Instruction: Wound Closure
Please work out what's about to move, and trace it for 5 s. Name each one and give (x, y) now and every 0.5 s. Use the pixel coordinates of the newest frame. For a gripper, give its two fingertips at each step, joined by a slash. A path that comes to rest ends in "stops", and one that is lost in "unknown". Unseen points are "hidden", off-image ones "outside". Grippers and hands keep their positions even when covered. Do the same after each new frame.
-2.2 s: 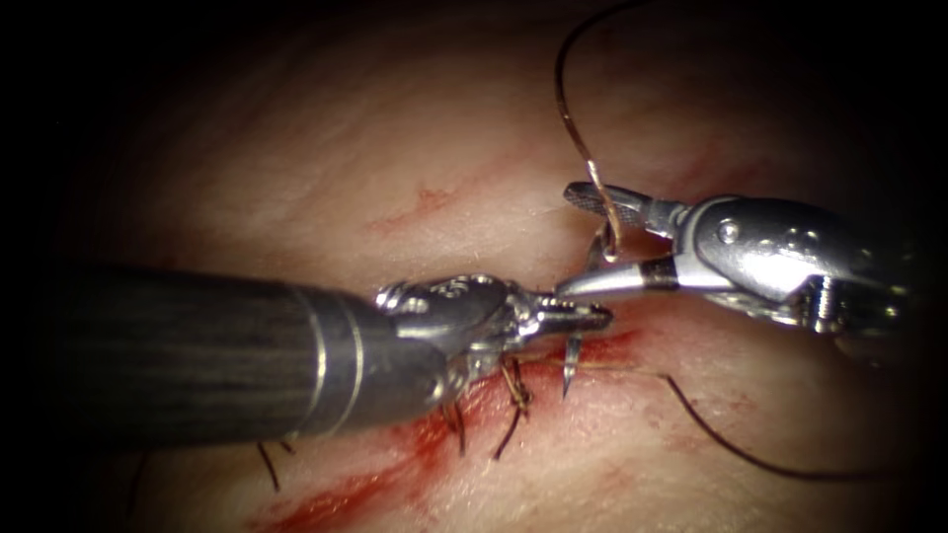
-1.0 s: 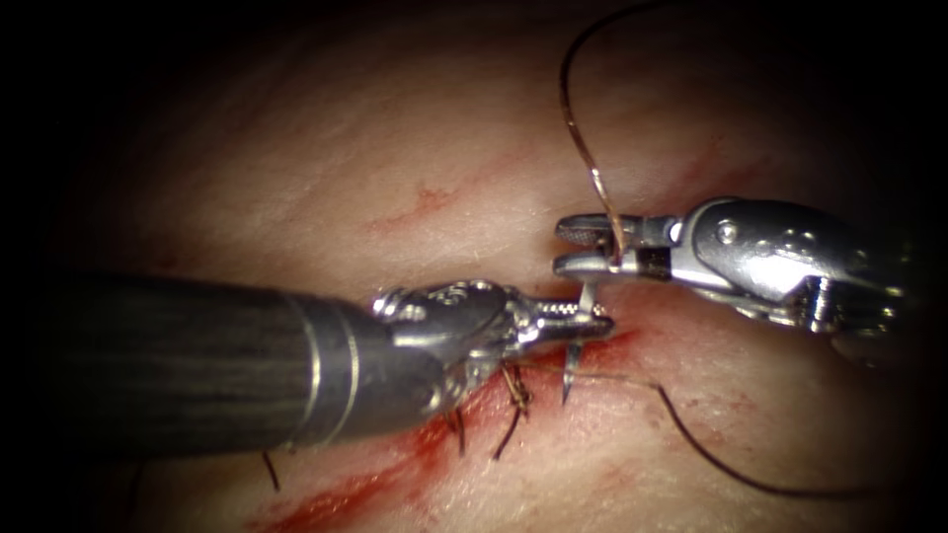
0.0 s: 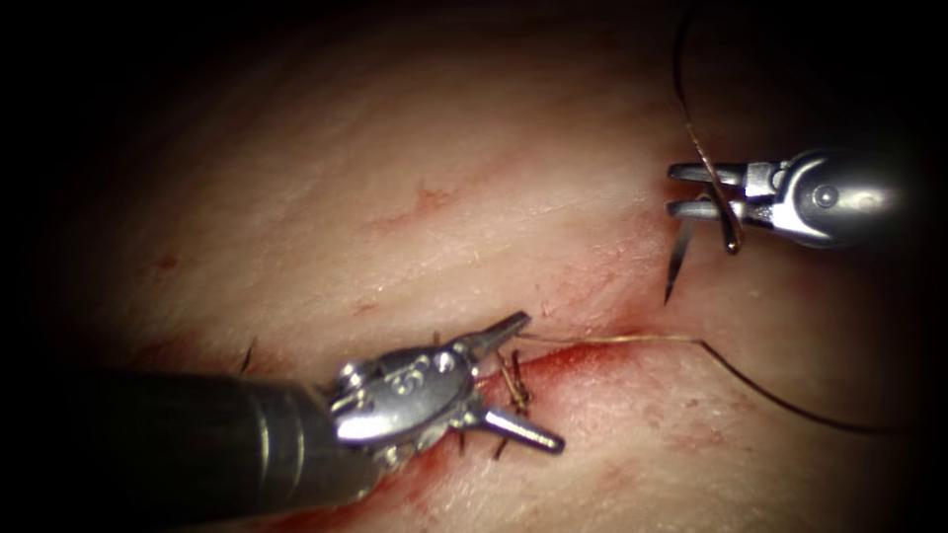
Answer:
curved suture needle: (699, 234) (633, 246) (617, 282) (607, 306) (606, 311) (602, 324) (596, 339) (591, 354) (590, 367) (591, 380) (588, 395)
brown suture thread: (733, 207) (689, 207) (680, 221) (674, 233) (674, 242) (672, 252) (669, 262) (667, 272) (674, 271) (684, 268) (684, 270)
left gripper: (527, 315)/(563, 447) (581, 431)/(590, 506) (595, 385)/(607, 449) (600, 370)/(615, 424) (594, 398)/(607, 447) (585, 405)/(598, 452) (576, 407)/(587, 453) (566, 408)/(577, 454) (563, 407)/(574, 453) stops
right gripper: (668, 172)/(668, 209) (594, 191)/(597, 227) (573, 225)/(578, 261) (558, 249)/(565, 283) (555, 256)/(563, 288) (551, 271)/(559, 301) (548, 287)/(554, 317) (544, 303)/(549, 333) (546, 315)/(549, 348) (548, 326)/(550, 363) (547, 342)/(547, 381)

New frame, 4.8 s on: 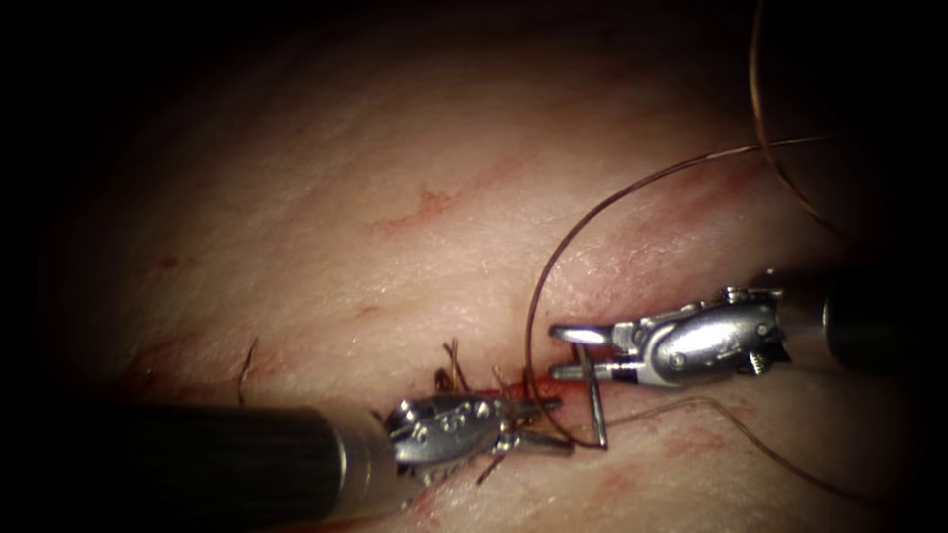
curved suture needle: (591, 386) (592, 393) (596, 372) (580, 333) (568, 299) (561, 279) (561, 270) (563, 269) (564, 268) stops
brown suture thread: (689, 266) (684, 279) (681, 280) (667, 238) (655, 218) (648, 211) (653, 207) (656, 207) (659, 206) (656, 198) (654, 190)
left gripper: (561, 403)/(572, 449) (557, 404)/(570, 450) (562, 404)/(573, 451) (566, 406)/(577, 453) (568, 409)/(581, 455) (570, 410)/(582, 455) (570, 411)/(582, 456) (570, 412)/(582, 458) (570, 411)/(582, 457) (570, 394)/(580, 433) (569, 378)/(578, 409)
right gripper: (550, 332)/(551, 372) (553, 343)/(553, 381) (556, 328)/(559, 365) (539, 300)/(543, 333) (527, 264)/(532, 293) (520, 235)/(524, 261) (523, 224)/(526, 249) (527, 222)/(529, 245) (531, 221)/(532, 243) stops

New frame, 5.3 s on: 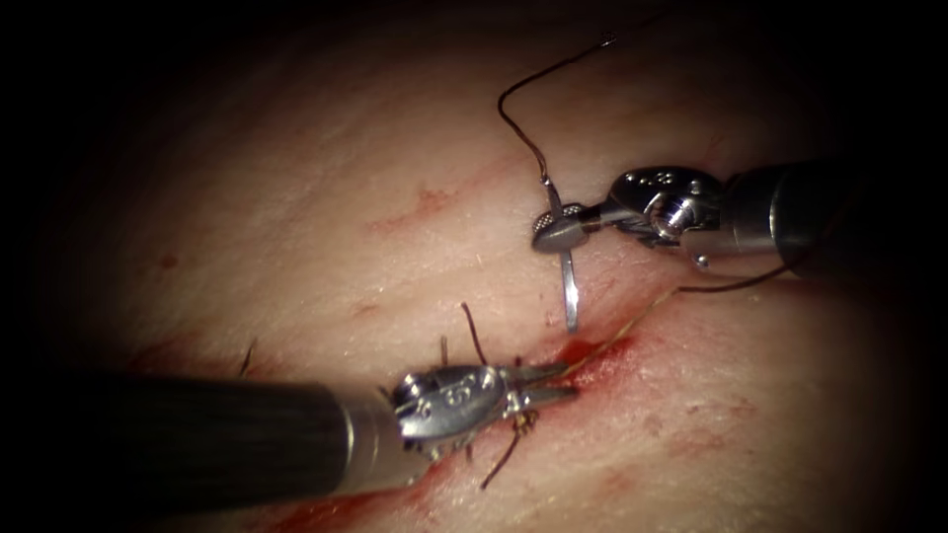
curved suture needle: (564, 259) (565, 260) (564, 266) (559, 278) (563, 275) (561, 352) (572, 376) (566, 352) stops
brown suture thread: (652, 185) (658, 185) (650, 187) (644, 194) (641, 200) (634, 192) (655, 200) (615, 192) (578, 180) (588, 175) (584, 173)
left gripper: (569, 367)/(576, 392) (580, 393)/(590, 413) (584, 394)/(589, 405) (579, 406)/(582, 417) (576, 407)/(579, 419) stops
right gripper: (535, 228)/(535, 246) (534, 229)/(534, 247) (534, 237)/(535, 254) (527, 257)/(528, 273) (533, 275)/(536, 286) (524, 343)/(526, 352) (529, 355)/(532, 364) (555, 266)/(561, 312) (510, 260)/(514, 304) (500, 258)/(499, 303) (503, 264)/(502, 298)

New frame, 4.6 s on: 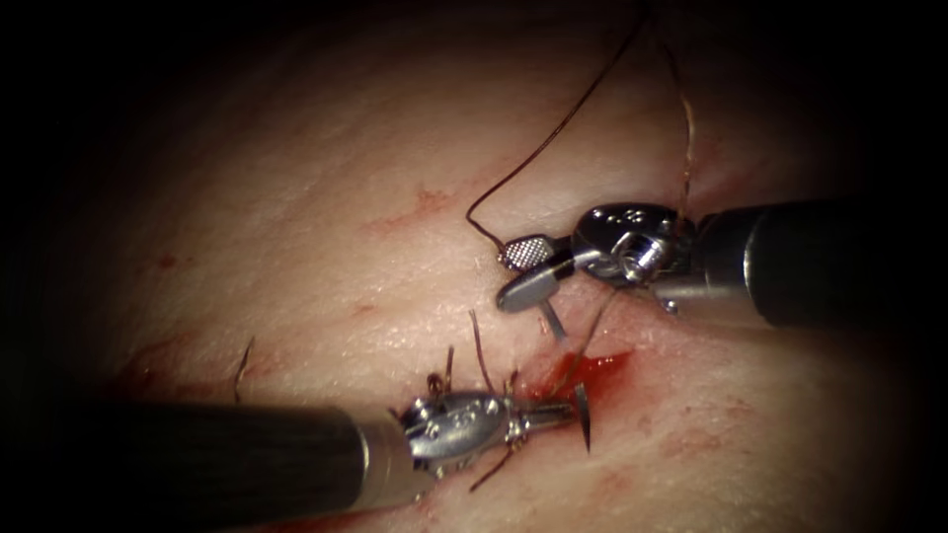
curved suture needle: (560, 346) (564, 349) (567, 352) (573, 360) (578, 367) (582, 373) (584, 370) (584, 369) (584, 369) (583, 369) (581, 378)
brown suture thread: (592, 175) (581, 172) (570, 170) (568, 178) (565, 186) (570, 192) (570, 185) (569, 179) (563, 175) stops
left gripper: (570, 407)/(573, 419) (570, 408)/(573, 420) (570, 409)/(573, 420) (571, 408)/(581, 449) (571, 408)/(589, 478) (584, 398)/(604, 509) (581, 384)/(612, 498) (591, 379)/(621, 479) (606, 382)/(624, 454) (610, 388)/(624, 444) (624, 407)/(631, 443)
right gripper: (499, 258)/(498, 303) (504, 265)/(504, 296) (508, 272)/(510, 289) (567, 251)/(566, 275) (627, 230)/(623, 261) (698, 221)/(695, 258) (710, 231)/(705, 271) (716, 237)/(709, 280) stops

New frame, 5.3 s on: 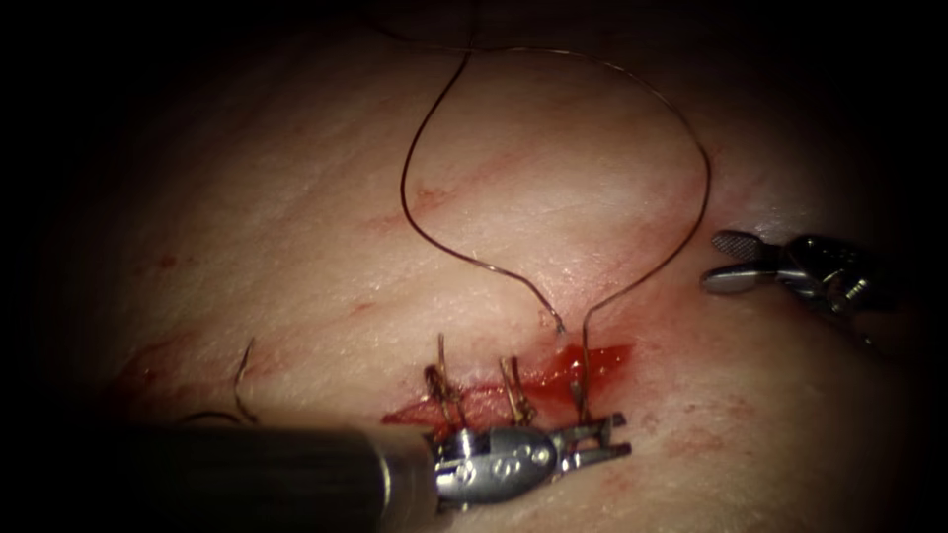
curved suture needle: (579, 392) (595, 486) (519, 370) (456, 259) (446, 170) (430, 71) (459, 231) (555, 378) (615, 397) (606, 383) (616, 385)
brown suture thread: (555, 190) (555, 230) (521, 198) (499, 172) (530, 163) (541, 160) (541, 200) (533, 252) stops
left gripper: (624, 419)/(630, 449) (643, 521)/(647, 531) (570, 404)/(578, 438) (509, 292)/(521, 342) (498, 197)/(511, 243) (490, 87)/(505, 133) (501, 265)/(511, 305) (585, 432)/(590, 466) (647, 463)/(650, 497) (644, 444)/(647, 475) (656, 444)/(658, 474)
right gripper: (711, 240)/(701, 281) (715, 243)/(705, 286) (741, 236)/(731, 282) (761, 231)/(751, 281) (757, 230)/(751, 293) (704, 303)/(699, 373) (661, 293)/(653, 364) (683, 317)/(687, 381) (674, 341)/(680, 391) (638, 339)/(646, 383) (607, 327)/(610, 372)

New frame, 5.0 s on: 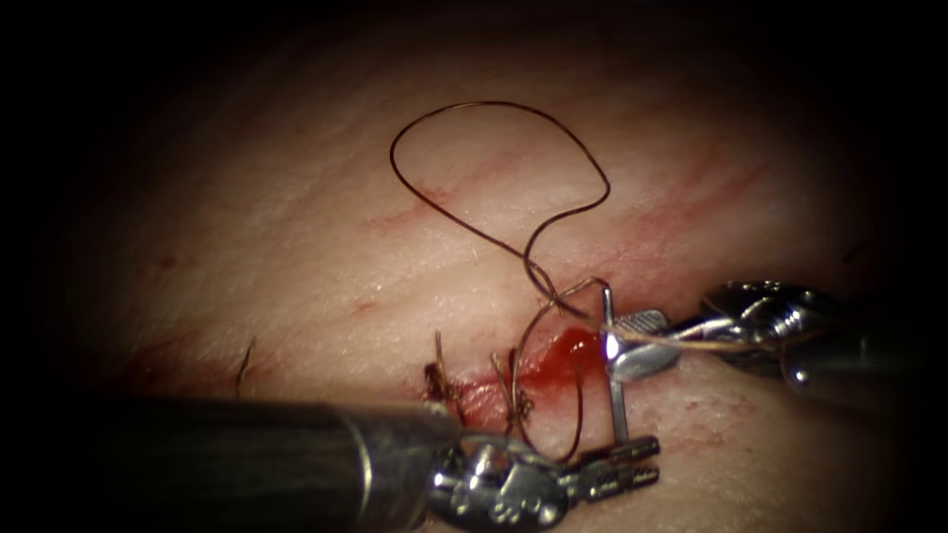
curved suture needle: (616, 385) (617, 386) (622, 392) (628, 383) (663, 337) (680, 318) (656, 343) (653, 332) (631, 315) (599, 296) (567, 277)
brown suture thread: (533, 258) (533, 258) (533, 259) (539, 250) (567, 214) (573, 195) (555, 212) (563, 197) (548, 203) (541, 196) (533, 190)
left gripper: (656, 444)/(658, 474) (658, 447)/(659, 477) (663, 453)/(664, 483) (658, 453)/(660, 483) (651, 455)/(654, 475) (631, 407)/(634, 422) (607, 335)/(609, 348) (584, 354)/(585, 363) (555, 335)/(557, 345) (552, 338)/(554, 349) (550, 342)/(551, 352)
right gripper: (607, 327)/(610, 372) (587, 348)/(598, 388) (584, 367)/(597, 396) (594, 356)/(600, 371) (644, 285)/(648, 303) (667, 250)/(672, 270) (646, 269)/(650, 292) (644, 258)/(649, 280) (619, 240)/(621, 265) (586, 216)/(587, 243) (552, 192)/(554, 221)

